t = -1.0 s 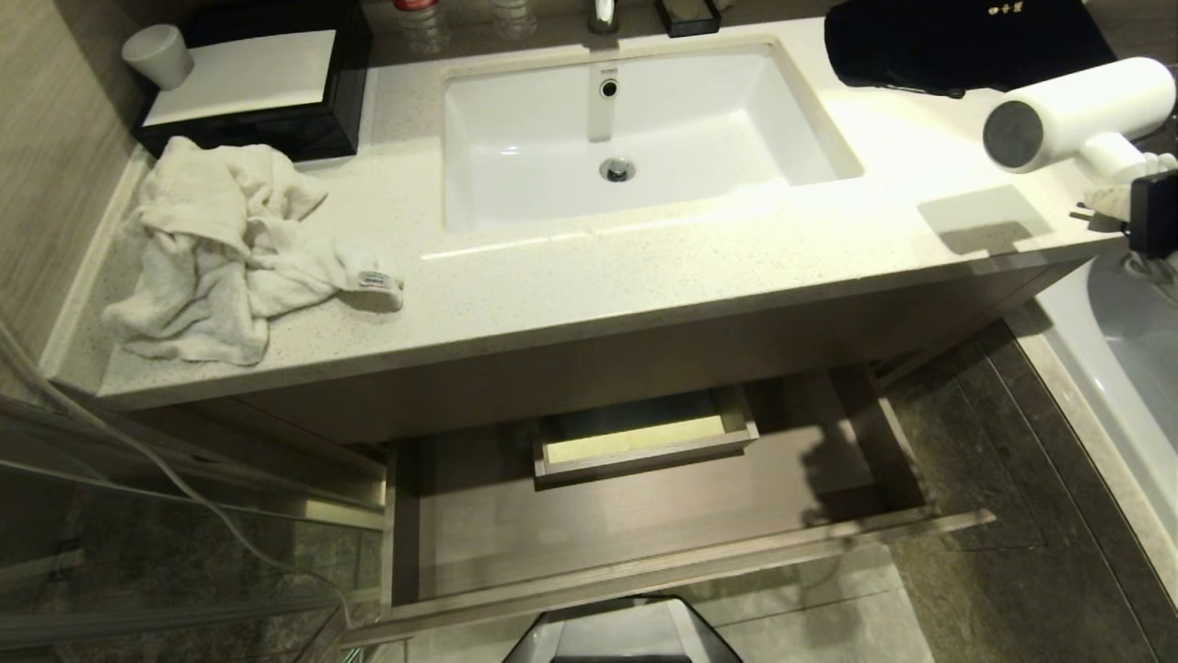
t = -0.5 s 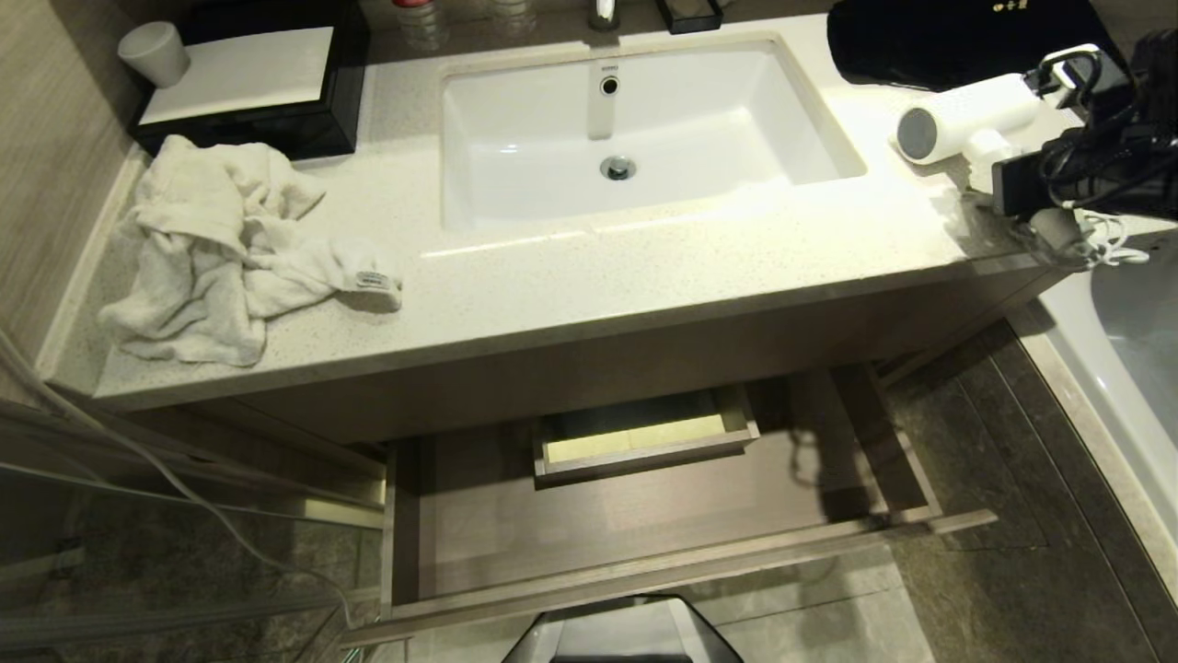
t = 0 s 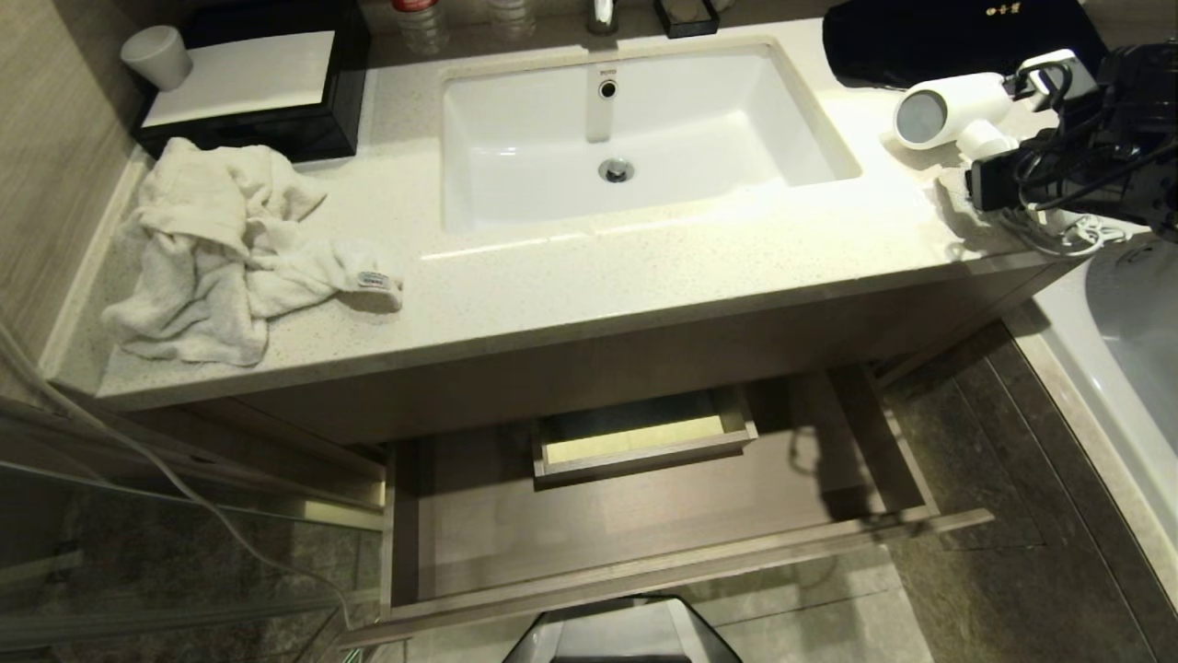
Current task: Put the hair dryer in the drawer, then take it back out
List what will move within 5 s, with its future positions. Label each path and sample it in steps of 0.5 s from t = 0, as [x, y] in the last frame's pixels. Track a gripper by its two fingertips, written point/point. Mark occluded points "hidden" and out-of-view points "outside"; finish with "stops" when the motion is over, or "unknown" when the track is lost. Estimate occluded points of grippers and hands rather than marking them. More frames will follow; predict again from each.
white hair dryer: [990, 149] [993, 153] [994, 155] [994, 155] [994, 155] [988, 146] [966, 119] [953, 87] [965, 63] [996, 32] [1071, 13]
wooden vanity drawer: [653, 497] [653, 497] [653, 497] [653, 497] [653, 497] [653, 488] [651, 461] [650, 436] [650, 428] [651, 421] [654, 416]
robot's right gripper: [924, 183]/[992, 162] [965, 174]/[1057, 137] [1039, 149]/[1119, 115] [1113, 381]/[1116, 379] [1145, 524]/[1148, 523] [1170, 539]/[1173, 538] [1145, 551]/[1149, 550] [1140, 565]/[1144, 564] [1133, 567]/[1136, 566] [1120, 585]/[1123, 584] [1101, 618]/[1103, 617]

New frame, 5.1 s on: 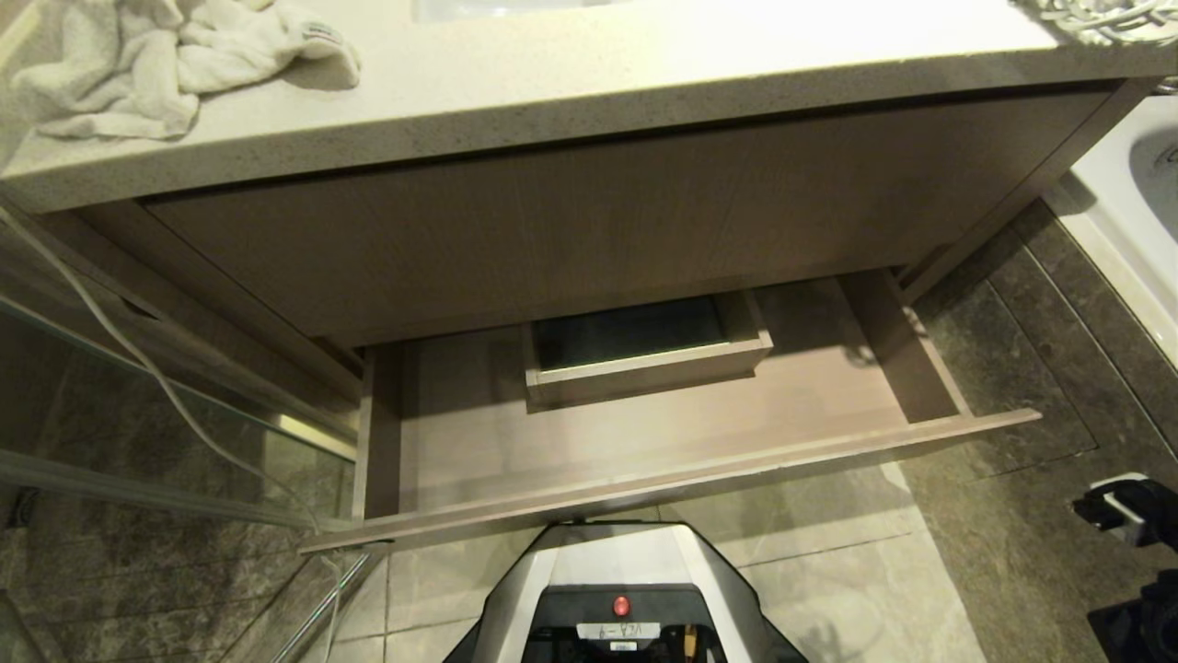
wooden vanity drawer: [655, 414] [663, 438] [662, 463] [660, 469] [652, 429] [643, 389] [640, 372] stops
robot's right gripper: [1090, 615]/[1093, 614] [1036, 572]/[1039, 572] [1013, 561]/[1015, 560] [990, 542]/[992, 541] [977, 517]/[979, 516] [943, 401]/[945, 401] [946, 384]/[949, 384] [1035, 434]/[1038, 434] [1173, 584]/[1176, 584] outside outside

